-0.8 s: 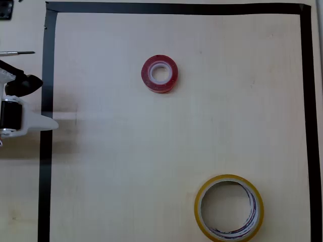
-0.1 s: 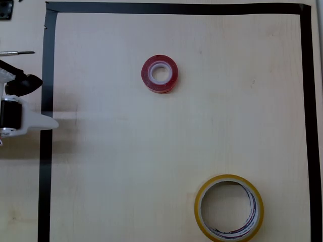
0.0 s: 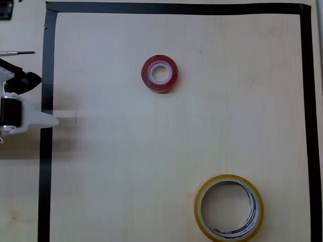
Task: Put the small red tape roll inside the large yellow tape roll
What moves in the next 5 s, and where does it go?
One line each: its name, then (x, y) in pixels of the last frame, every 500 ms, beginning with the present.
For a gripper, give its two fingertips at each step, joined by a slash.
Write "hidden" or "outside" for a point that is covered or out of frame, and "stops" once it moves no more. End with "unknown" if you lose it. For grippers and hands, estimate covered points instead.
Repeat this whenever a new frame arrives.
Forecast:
small red tape roll: (159, 74) (159, 74) (159, 74) (160, 74) (164, 73) (168, 71) (168, 73) (200, 127) (219, 168) (232, 203) (230, 209)
gripper: (55, 123)/(55, 123) (64, 112)/(64, 112) (111, 81)/(111, 81) (131, 80)/(132, 79) (139, 79)/(147, 73) (150, 78)/(163, 70) (153, 82)/(158, 78) (190, 137)/(197, 134) (224, 173)/(231, 171) (224, 206)/(231, 205) (220, 208)/(236, 208)

